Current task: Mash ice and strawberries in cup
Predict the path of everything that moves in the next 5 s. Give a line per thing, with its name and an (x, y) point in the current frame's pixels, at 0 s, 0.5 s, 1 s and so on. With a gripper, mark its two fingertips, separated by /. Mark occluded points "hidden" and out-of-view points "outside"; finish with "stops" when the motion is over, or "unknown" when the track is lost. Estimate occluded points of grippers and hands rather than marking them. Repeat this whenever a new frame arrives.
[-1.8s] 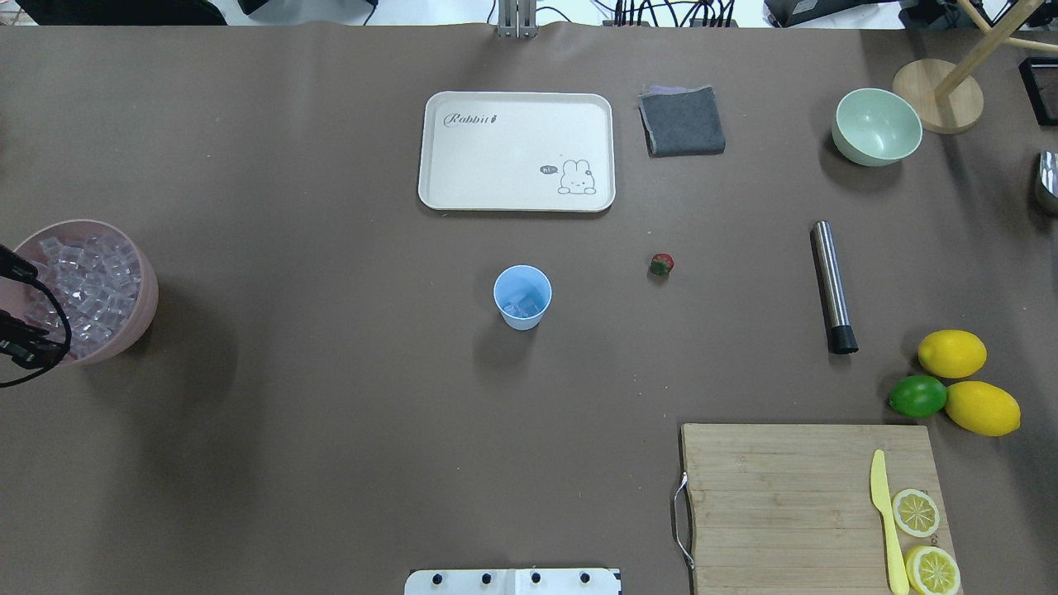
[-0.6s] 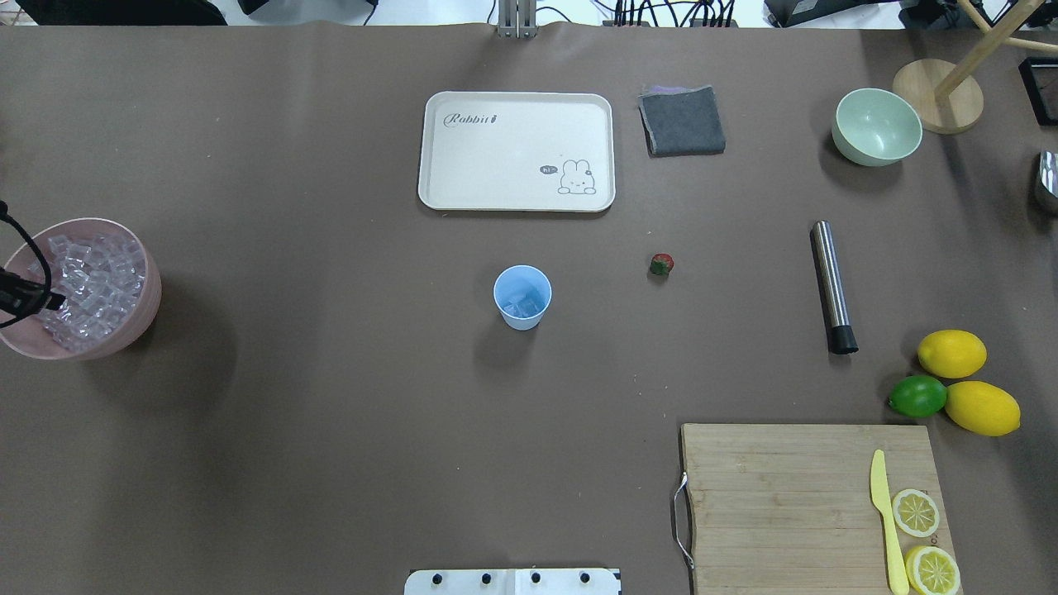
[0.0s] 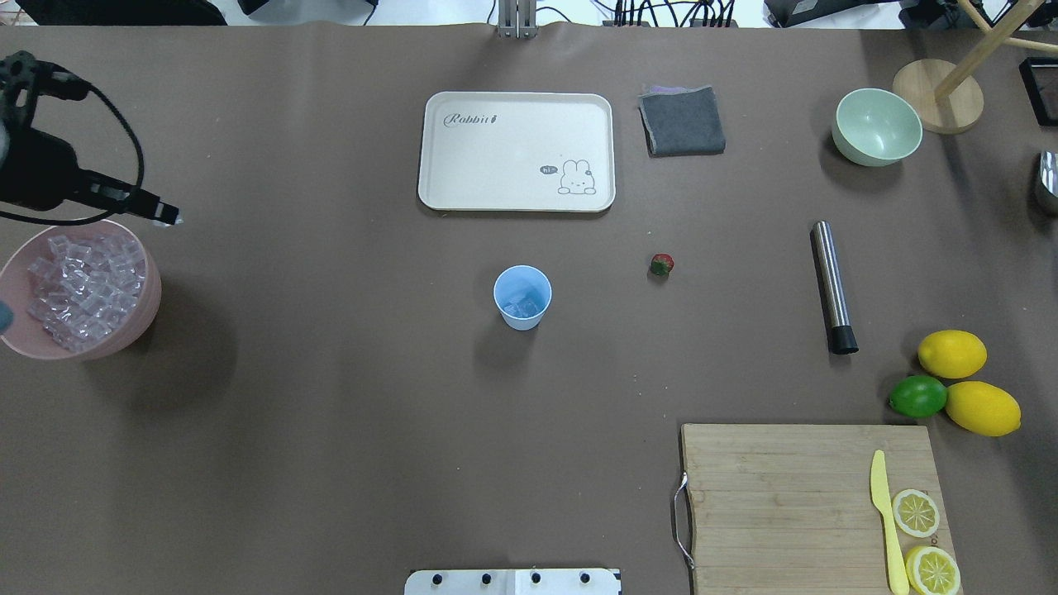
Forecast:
clear ice cube: (177, 218) (294, 232) (412, 247) (512, 264) (536, 283) (535, 290) (529, 296) (521, 301) stops
robot's left gripper: (157, 214)/(170, 218) (305, 223)/(319, 224) (431, 247)/(446, 247) (508, 275)/(524, 275) (514, 285)/(531, 284) (493, 289)/(545, 284) (426, 282)/(489, 289) (269, 245)/(336, 265) (12, 218)/(78, 245) outside outside
robot's right gripper: outside outside outside outside outside outside outside (982, 212)/(1047, 211) (836, 202)/(902, 207) (749, 222)/(818, 226) (696, 241)/(761, 242)

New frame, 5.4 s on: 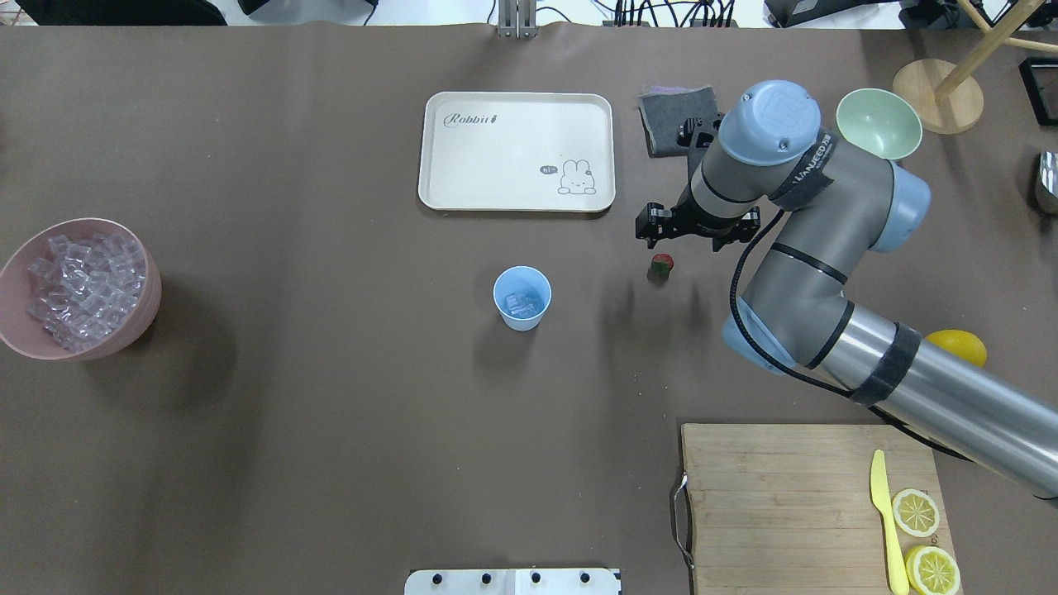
red strawberry: (661, 264) (661, 264) (661, 264) (621, 259) (570, 252) (533, 267) (518, 288) (508, 304) stops
robot's right gripper: (651, 244)/(711, 246) (632, 252)/(690, 254) (639, 261)/(681, 263) (638, 256)/(659, 256) (568, 232)/(591, 232) (514, 264)/(538, 265) (502, 282)/(532, 283) (504, 284)/(570, 288) (615, 244)/(681, 249) (765, 238)/(832, 233) (804, 234)/(869, 228)

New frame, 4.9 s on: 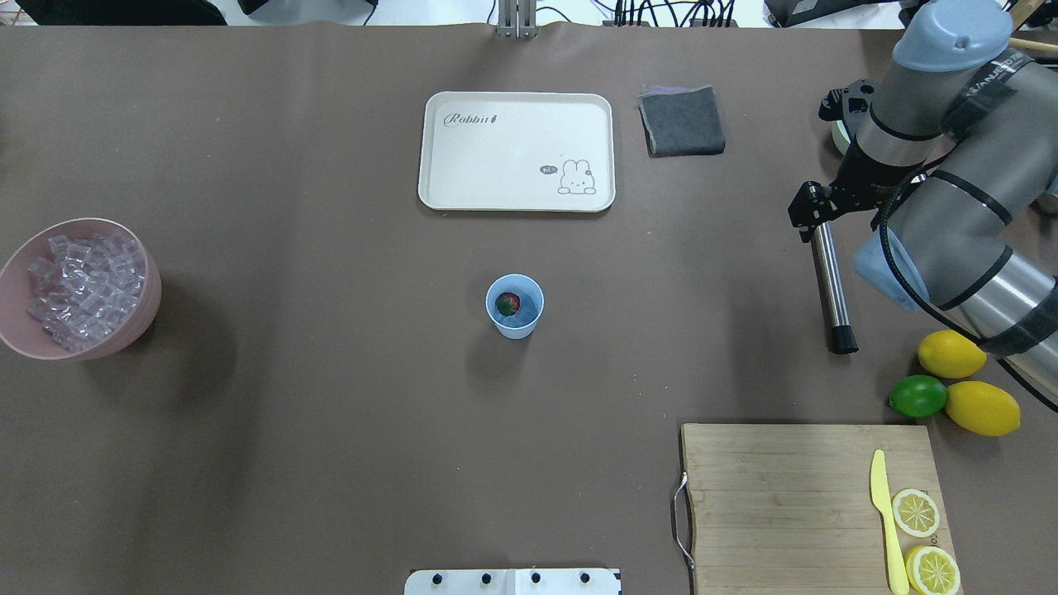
steel muddler with black tip: (833, 288) (833, 288) (833, 288) (833, 288) (833, 288) (823, 282) (797, 262) (770, 239) (664, 222) (564, 216) (514, 223)
robot's right gripper: (801, 240)/(867, 233) (810, 229)/(872, 227) (809, 237)/(866, 238) (806, 250)/(848, 251) (799, 258)/(834, 259) (800, 256)/(817, 256) (775, 230)/(793, 229) (725, 195)/(743, 192) (636, 185)/(654, 176) (539, 191)/(556, 178) (483, 197)/(501, 182)

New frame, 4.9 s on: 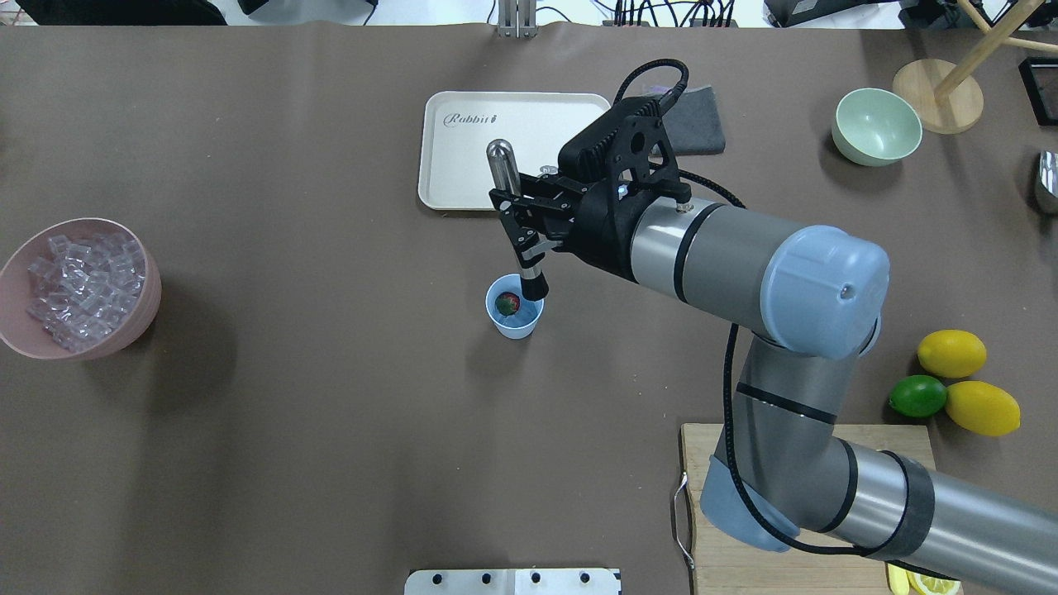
red strawberry: (508, 304) (508, 304) hidden hidden (516, 307) (516, 307) (525, 315) stops
steel muddler with black tip: (517, 220) (506, 230) (511, 263) (509, 268) (499, 241) (504, 243) (521, 255) (512, 240) (501, 222) (534, 229) (614, 256)
robot's right gripper: (494, 196)/(512, 182) (483, 206)/(500, 191) (492, 257)/(506, 242) (486, 256)/(502, 241) (475, 220)/(492, 205) (491, 228)/(506, 214) (499, 237)/(514, 223) (474, 203)/(491, 190) (469, 183)/(489, 171) (509, 192)/(531, 192) (635, 213)/(658, 218)

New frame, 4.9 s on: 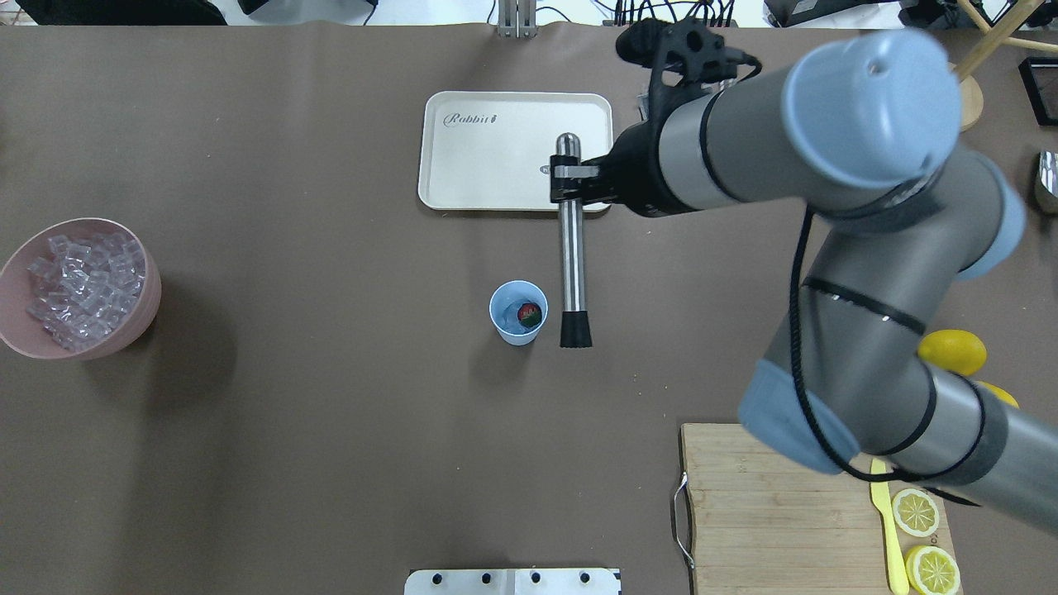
steel muddler with black tip: (572, 241) (716, 293) (772, 301) (818, 304) (824, 300) (828, 296) stops
robot's right gripper: (606, 200)/(629, 204) (701, 252)/(724, 258) (762, 275)/(781, 276) (794, 275)/(811, 275) (810, 264)/(827, 264) (805, 256)/(841, 256) (796, 249)/(854, 248) (835, 221)/(894, 219) (1002, 245)/outside outside outside

